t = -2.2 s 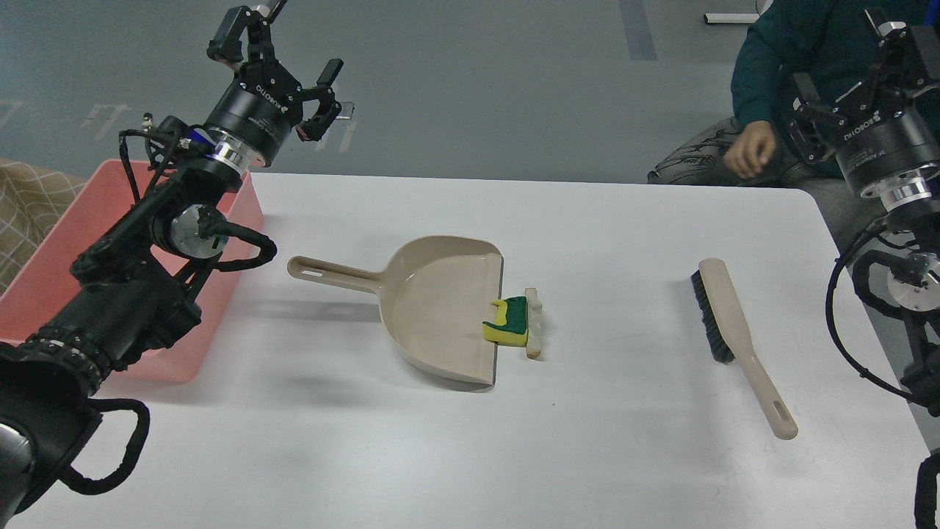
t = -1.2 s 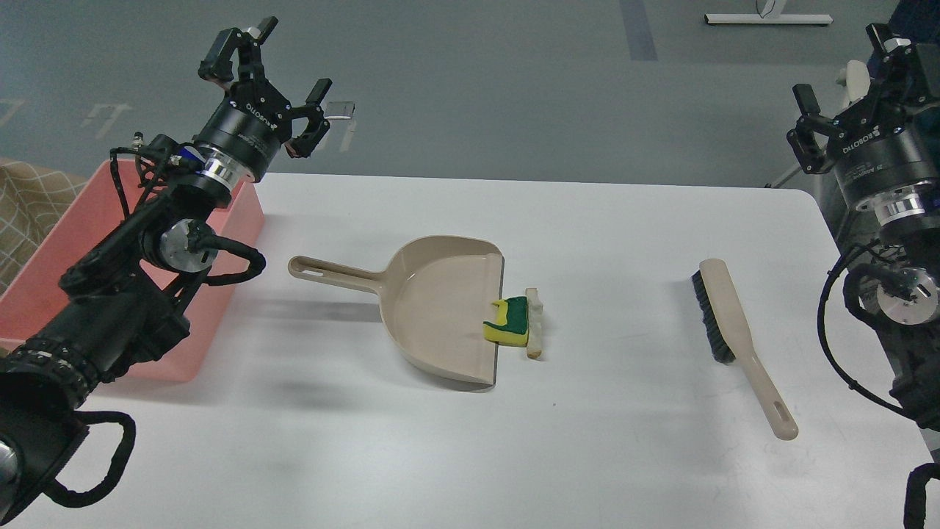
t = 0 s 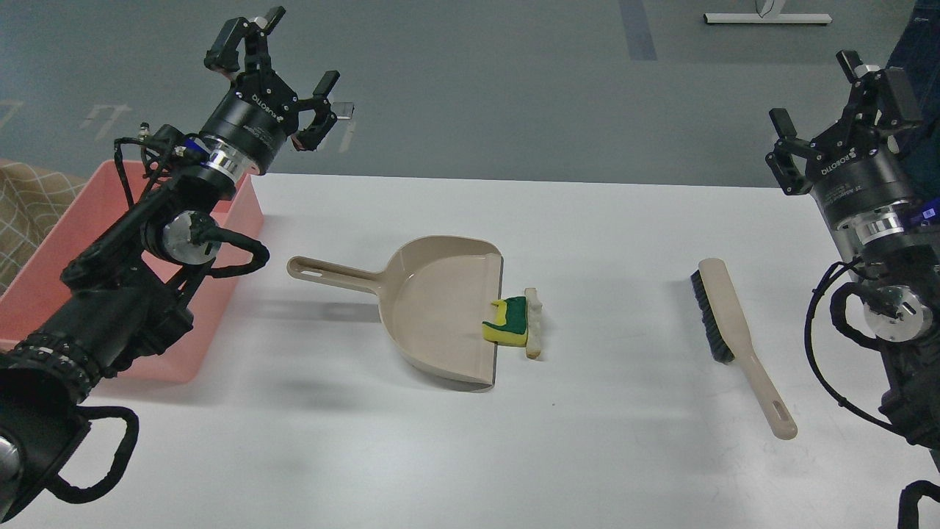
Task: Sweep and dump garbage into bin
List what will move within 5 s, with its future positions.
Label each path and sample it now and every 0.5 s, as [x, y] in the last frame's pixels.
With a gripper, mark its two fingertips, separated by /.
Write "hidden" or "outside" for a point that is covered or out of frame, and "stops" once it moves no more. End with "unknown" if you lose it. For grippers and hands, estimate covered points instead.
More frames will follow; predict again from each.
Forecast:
beige dustpan: [426, 304] [426, 304] [426, 304] [426, 304] [426, 304] [426, 304] [426, 304] [424, 303] [422, 301] [415, 290] [412, 281]
robot's left gripper: [280, 13]/[332, 71] [302, 17]/[349, 77] [315, 79]/[334, 135] [342, 250]/[326, 270] [342, 272]/[324, 304] [336, 264]/[319, 299] [340, 256]/[327, 285] [338, 264]/[338, 264] [333, 254]/[333, 254] [324, 237]/[324, 237] [319, 228]/[319, 228]
robot's right gripper: [847, 53]/[780, 106] [843, 56]/[777, 109] [843, 59]/[777, 111] [835, 63]/[770, 114] [834, 64]/[770, 116] [833, 66]/[769, 117] [834, 67]/[770, 118] [837, 73]/[772, 123] [863, 91]/[807, 147] [840, 212]/[846, 262] [819, 321]/[857, 356]

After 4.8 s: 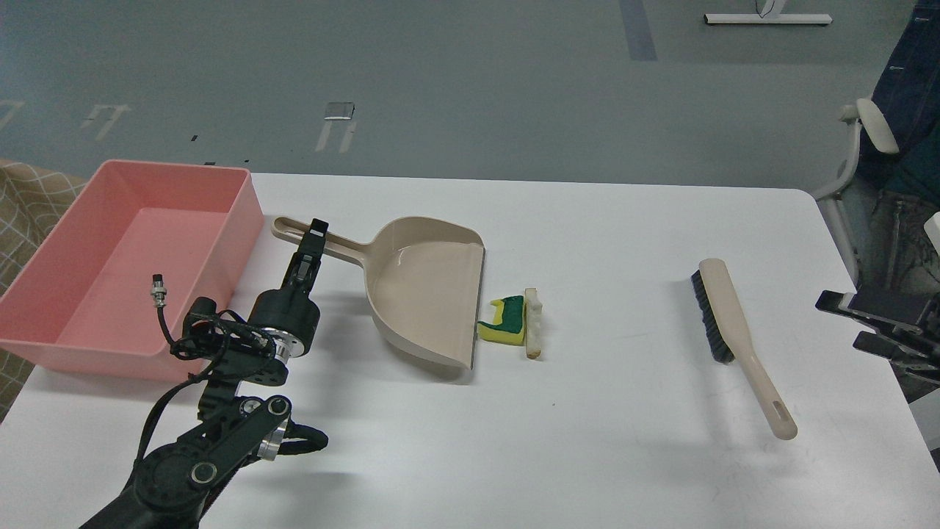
beige dustpan: [410, 282] [416, 278] [417, 278] [418, 279] [420, 278] [420, 278] [417, 290] [413, 294] stops
yellow and green sponge: [504, 320] [507, 320] [508, 320] [508, 320] [510, 320] [509, 321] [507, 323] [507, 323] [506, 324] [488, 329] [453, 327]
triangular bread slice: [533, 323] [533, 323] [533, 323] [533, 323] [535, 323] [536, 323] [535, 323] [535, 323] [534, 324] [515, 329] [484, 318]
beige hand brush: [737, 338] [737, 338] [737, 338] [737, 338] [738, 338] [739, 335] [712, 319] [675, 340] [608, 345] [542, 343] [563, 303]
robot's left gripper: [319, 228]/[319, 228] [324, 224]/[324, 224] [326, 223]/[326, 223] [326, 225]/[326, 225] [328, 223]/[328, 223] [328, 224]/[328, 224] [329, 229]/[329, 229] [325, 233]/[325, 233] [328, 238]/[328, 238] [328, 246]/[328, 246] [328, 246]/[328, 246]
robot's right gripper: [821, 295]/[853, 334] [798, 357]/[831, 384] [754, 380]/[785, 400] [747, 384]/[774, 400] [737, 385]/[759, 399] [750, 389]/[753, 391] [727, 372]/[727, 372] [689, 396]/[689, 396] [627, 400]/[627, 400] [557, 403]/[557, 403] [499, 373]/[499, 373]

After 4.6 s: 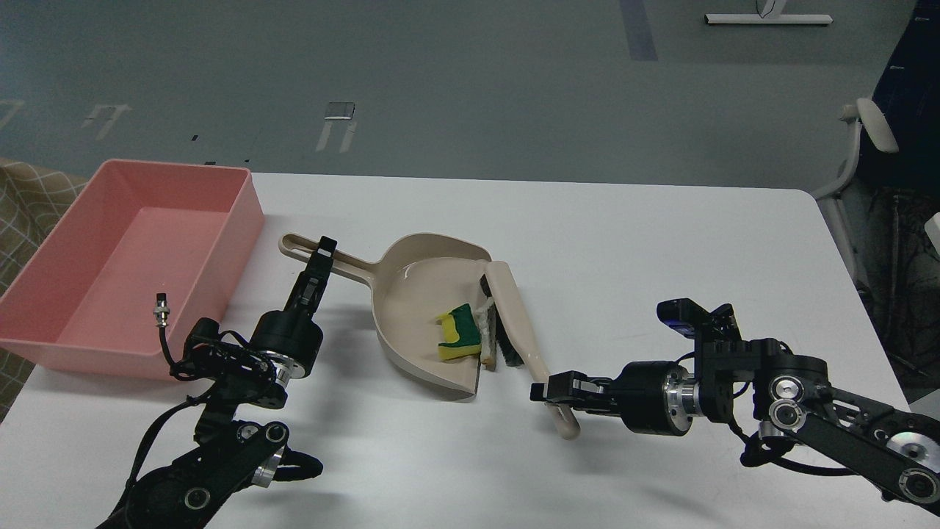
beige dustpan: [417, 304] [418, 296] [418, 288] [409, 262] [332, 186] [170, 140] [70, 168] [54, 191] [41, 136] [130, 107] [307, 150]
yellow and green sponge: [460, 332] [452, 326] [444, 320] [429, 295] [351, 219] [169, 175] [55, 203] [116, 264] [172, 310] [175, 317] [175, 317]
triangular bread slice: [488, 334] [483, 314] [478, 294] [466, 257] [392, 175] [224, 130] [116, 165] [143, 221] hidden hidden hidden
beige hand brush: [521, 341] [575, 292] [628, 243] [674, 218] [692, 251] [687, 255] [680, 263] [671, 268] [668, 270] [670, 270] [677, 270]
robot's left gripper: [328, 246]/[328, 246] [328, 247]/[328, 247] [318, 252]/[318, 252] [319, 241]/[319, 241] [231, 170]/[231, 170] [13, 135]/[13, 135] outside outside outside outside [184, 91]/[184, 91]
robot's right gripper: [539, 398]/[539, 398] [494, 370]/[494, 370] [542, 278]/[542, 278] [690, 276]/[690, 276] [697, 305]/[697, 305] [693, 310]/[693, 310] [686, 318]/[686, 318] [676, 322]/[676, 322] [675, 323]/[675, 323] [676, 323]/[676, 323] [683, 323]/[683, 323]

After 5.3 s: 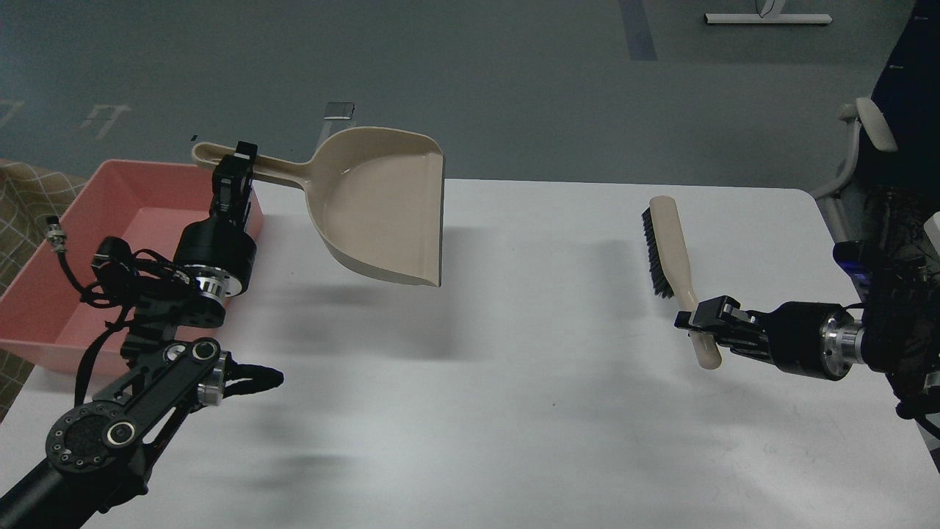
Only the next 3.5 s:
beige dustpan: [361, 198] [417, 278] [429, 287] [431, 293] stops
beige hand brush: [677, 273] [674, 278] [673, 281] [675, 285] [676, 303] [689, 320] [720, 333] [730, 338]
robot's left gripper: [257, 161]/[257, 161] [326, 230]/[326, 230] [342, 230]/[335, 261] [348, 240]/[339, 279] [335, 273]/[325, 308] [337, 271]/[330, 306] [324, 286]/[318, 320] [206, 177]/[231, 222]
robot's right gripper: [683, 326]/[683, 326] [681, 330]/[682, 330] [680, 333]/[680, 333] [681, 335]/[681, 336] [682, 347]/[684, 349] [674, 354]/[707, 381] [716, 352]/[757, 382] [829, 188]/[858, 230]

